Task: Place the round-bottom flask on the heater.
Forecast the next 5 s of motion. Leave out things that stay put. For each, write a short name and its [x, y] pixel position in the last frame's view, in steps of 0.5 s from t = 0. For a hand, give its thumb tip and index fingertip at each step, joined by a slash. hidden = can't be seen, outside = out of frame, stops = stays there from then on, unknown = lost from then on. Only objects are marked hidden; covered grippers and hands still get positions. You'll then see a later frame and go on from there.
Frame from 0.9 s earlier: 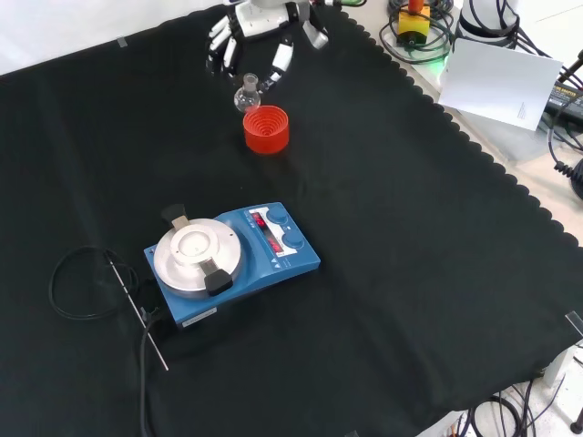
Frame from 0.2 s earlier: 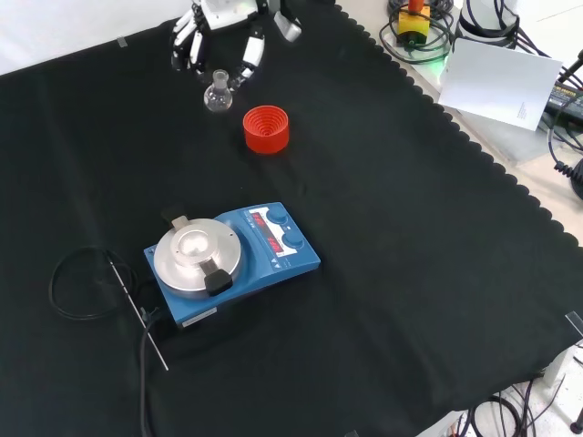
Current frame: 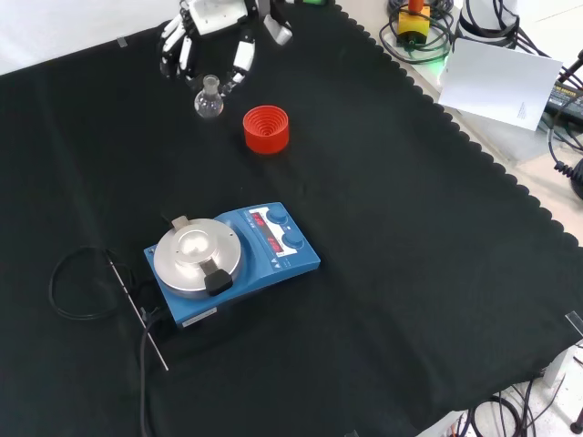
clear glass round-bottom flask: [210, 99] [191, 127] [181, 157] [172, 181] [177, 197] [186, 211] [194, 226] [194, 231] [193, 234] stops
five-fingered robot hand: [220, 94]/[200, 89] [202, 121]/[182, 117] [193, 150]/[171, 147] [185, 174]/[162, 173] [190, 189]/[167, 189] [199, 203]/[176, 204] [209, 217]/[184, 219] [208, 222]/[184, 224] [206, 225]/[182, 226] [205, 227]/[181, 229] [208, 222]/[177, 226]

